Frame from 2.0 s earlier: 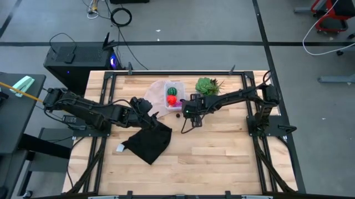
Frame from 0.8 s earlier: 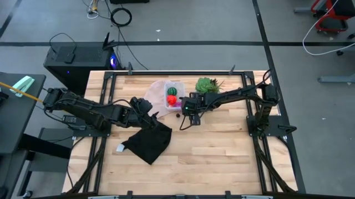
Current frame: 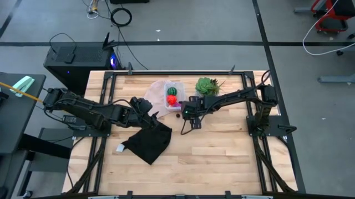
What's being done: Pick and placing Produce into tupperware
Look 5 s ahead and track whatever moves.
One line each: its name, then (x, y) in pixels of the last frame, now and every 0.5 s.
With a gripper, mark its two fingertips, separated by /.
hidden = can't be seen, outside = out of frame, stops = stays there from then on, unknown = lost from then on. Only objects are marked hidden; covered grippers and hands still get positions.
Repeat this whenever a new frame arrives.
robot's left gripper: (151, 104)/(159, 112) (151, 103)/(159, 112) (152, 103)/(159, 112) (152, 105)/(158, 115) (153, 104)/(157, 115) (153, 104)/(158, 114) (153, 104)/(158, 114) (154, 103)/(159, 114) (156, 104)/(160, 115) (160, 102)/(163, 114) (162, 102)/(164, 113)
robot's right gripper: (190, 119)/(189, 110) (208, 134)/(209, 125) (207, 181)/(209, 172) (188, 145)/(195, 142) (191, 131)/(197, 130) (187, 117)/(195, 117) (188, 118)/(196, 118) (190, 120)/(198, 119) (190, 118)/(197, 117) (189, 114)/(196, 113) (189, 112)/(197, 111)

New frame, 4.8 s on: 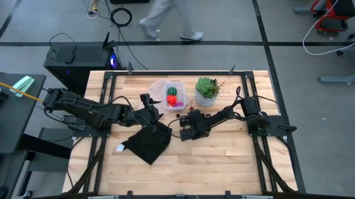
red cherry: (191, 108) (191, 108) (191, 108) hidden hidden hidden hidden (193, 91) (184, 81) (176, 70) (173, 80)
robot's left gripper: (161, 102)/(164, 114) (162, 102)/(165, 113) (162, 102)/(165, 113) (162, 102)/(165, 113) (162, 102)/(165, 113) (162, 102)/(165, 113) (162, 100)/(165, 112) (160, 87)/(166, 100) (159, 85)/(165, 99) stops
robot's right gripper: (189, 113)/(197, 112) (189, 111)/(196, 110) (189, 110)/(196, 109) (190, 109)/(195, 109) (191, 109)/(193, 109) (191, 114)/(194, 113) (194, 110)/(198, 110) (191, 85)/(194, 83) (184, 71)/(187, 70) (176, 73)/(177, 71) (174, 82)/(175, 79)

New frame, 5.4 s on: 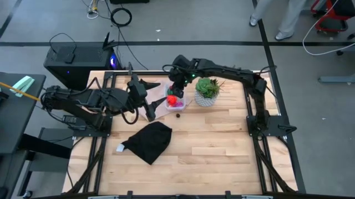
red cherry: (171, 88) hidden hidden hidden hidden hidden hidden hidden hidden (179, 99) (179, 99)
robot's right gripper: (171, 90)/(172, 88) (175, 93)/(176, 91) (178, 93)/(179, 91) (178, 95)/(179, 92) (178, 96)/(179, 93) (178, 98)/(178, 95) (178, 98)/(178, 95) (178, 98)/(179, 95) (178, 97)/(179, 93) (193, 97)/(194, 92) (208, 136)/(211, 132)

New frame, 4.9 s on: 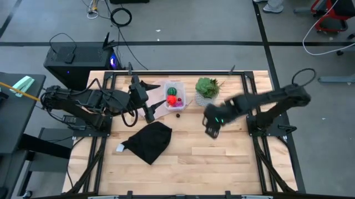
robot's left gripper: (160, 86)/(166, 100) (161, 96)/(165, 111) (161, 103)/(164, 118) (159, 103)/(162, 118) (153, 96)/(156, 111) (152, 93)/(155, 108) (152, 88)/(156, 103) (153, 89)/(157, 104) stops
robot's right gripper: (208, 128)/(211, 124) (204, 165)/(207, 161) (184, 146)/(188, 144) (179, 137)/(183, 134) (176, 132)/(180, 130) (175, 127)/(182, 124) (175, 122)/(182, 119) (176, 117)/(183, 115) (175, 115)/(183, 113) stops

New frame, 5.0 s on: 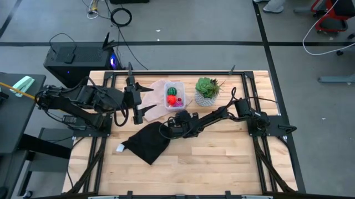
robot's right gripper: (177, 114)/(181, 113) (176, 117)/(180, 116) (175, 116)/(179, 114) (176, 92)/(180, 90) (170, 84)/(173, 82) (172, 65)/(175, 62) (169, 70)/(170, 67) (171, 83)/(173, 80) (176, 87)/(177, 83) (175, 92)/(176, 89) (177, 94)/(178, 91)

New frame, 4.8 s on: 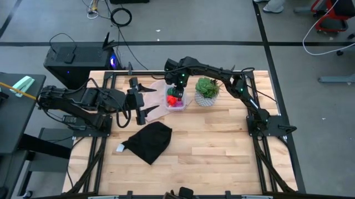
robot's left gripper: (157, 90)/(159, 105) (157, 90)/(159, 105) (157, 90)/(159, 105) (157, 91)/(159, 105) (156, 91)/(159, 105) (157, 89)/(160, 104) (169, 90)/(170, 106) (194, 92)/(196, 107) (193, 83)/(196, 96) (191, 78)/(196, 90) (191, 76)/(195, 88)
robot's right gripper: (177, 94)/(178, 91) (177, 94)/(177, 91) (176, 94)/(177, 91) (176, 94)/(177, 90) (175, 96)/(176, 94) (181, 82)/(181, 82) (211, 65)/(211, 65) (236, 89)/(236, 89) (230, 97)/(230, 97) (229, 91)/(229, 91) (228, 89)/(228, 89)

